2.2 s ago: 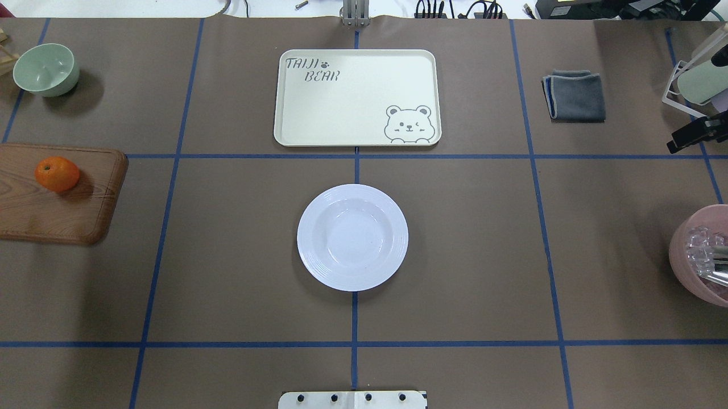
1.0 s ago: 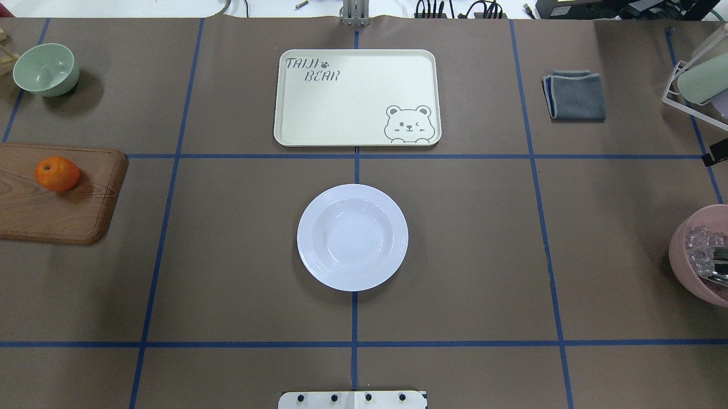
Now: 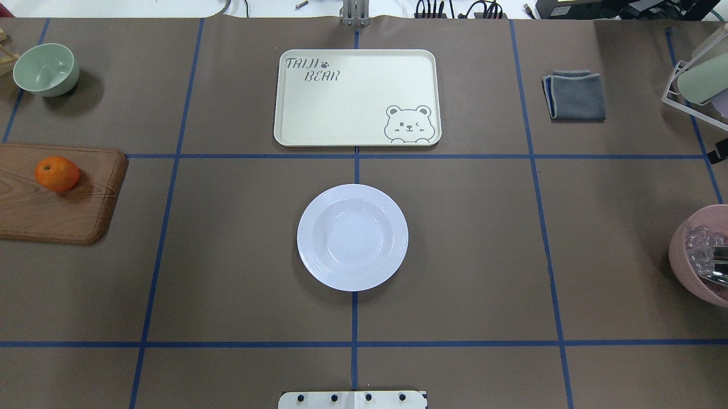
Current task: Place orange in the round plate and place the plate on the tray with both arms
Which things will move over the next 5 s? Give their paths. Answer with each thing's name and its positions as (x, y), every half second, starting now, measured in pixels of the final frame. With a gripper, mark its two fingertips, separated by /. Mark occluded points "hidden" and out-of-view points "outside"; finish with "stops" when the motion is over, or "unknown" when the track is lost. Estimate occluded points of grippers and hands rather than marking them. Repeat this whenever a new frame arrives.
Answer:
orange: (57, 174) (57, 174) (57, 174) (57, 174) (55, 174) (50, 176) (46, 177) (141, 180) (244, 183) (330, 201) (352, 222)
robot's left gripper: outside outside outside outside/(16, 147) (17, 147)/(58, 154) (31, 158)/(70, 165) (29, 170)/(61, 176) (79, 155)/(110, 155) (216, 171)/(249, 164) (315, 201)/(348, 193) (333, 218)/(366, 211)
robot's right gripper: (713, 159)/outside (699, 160)/outside (607, 166)/(646, 168) (588, 160)/(626, 165) (585, 158)/(624, 163) (585, 159)/(624, 163) (585, 159)/(623, 163) (584, 158)/(622, 163) (582, 157)/(620, 161) stops

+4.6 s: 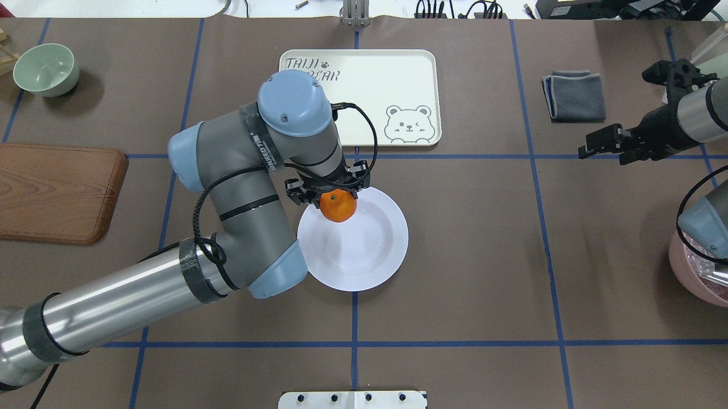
orange: (338, 203) (353, 224) (354, 237) (353, 248) (353, 249) (353, 249) (353, 249) (353, 249) (353, 249) (345, 247) (334, 237)
white round plate: (353, 237) (353, 237) (353, 237) (353, 237) (353, 237) (353, 237) (353, 237) (353, 237) (353, 237) (345, 235) (339, 230)
robot's left gripper: (319, 203)/(352, 195) (332, 220)/(366, 212) (298, 220)/(342, 209) (236, 194)/(282, 186) (164, 159)/(212, 155) (131, 144)/(180, 142) (125, 142)/(174, 140) stops
robot's right gripper: (580, 155)/(618, 160) (578, 154)/(616, 159) (533, 150)/(571, 160) (465, 160)/(503, 175) (410, 181)/(448, 198) (387, 182)/(417, 205) (395, 188)/(419, 212) (386, 214)/(408, 235) (380, 222)/(402, 243) (378, 226)/(394, 241) (383, 232)/(385, 234)

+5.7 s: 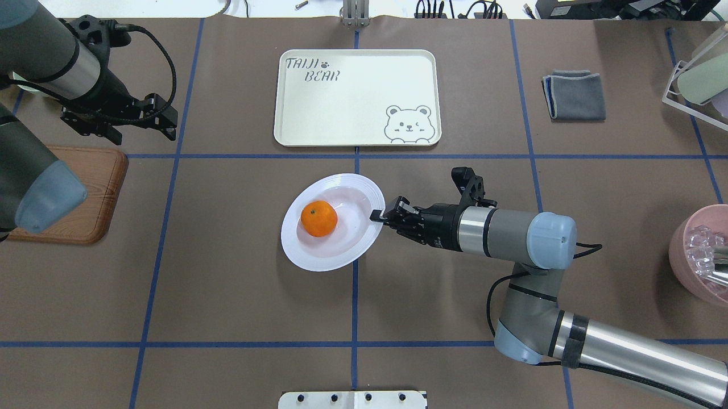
orange: (318, 218) (323, 169) (333, 101) (339, 89) (346, 77) (350, 76) (351, 85) stops
white round plate: (333, 222) (336, 178) (343, 113) (347, 99) (352, 86) (354, 86) (356, 95) stops
robot's left gripper: (122, 139)/(172, 136) (118, 135)/(168, 131) (112, 131)/(163, 127) (103, 127)/(156, 122) (101, 126)/(154, 121) (98, 124)/(151, 119) (97, 123)/(150, 118) (84, 113)/(138, 109) (30, 79)/(85, 89) outside/(20, 92) outside
robot's right gripper: (372, 216)/(373, 217) (377, 182)/(377, 184) (381, 128)/(381, 129) (387, 78)/(387, 80) (384, 87)/(384, 88) (376, 104)/(378, 110) (385, 109)/(391, 141) (396, 137)/(409, 168) (429, 125)/(459, 146) (520, 104)/(559, 110) (638, 110)/(677, 106)

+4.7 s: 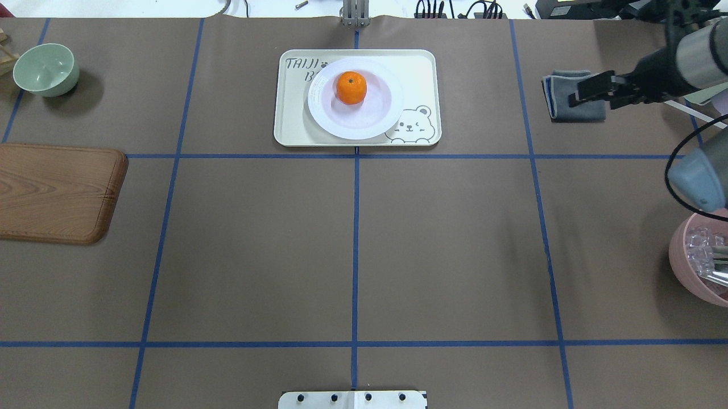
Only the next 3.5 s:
robot's right gripper: (570, 103)/(608, 104) (660, 120)/(699, 115) (685, 132)/(724, 123) (690, 135)/outside (701, 134)/outside (723, 131)/outside outside outside

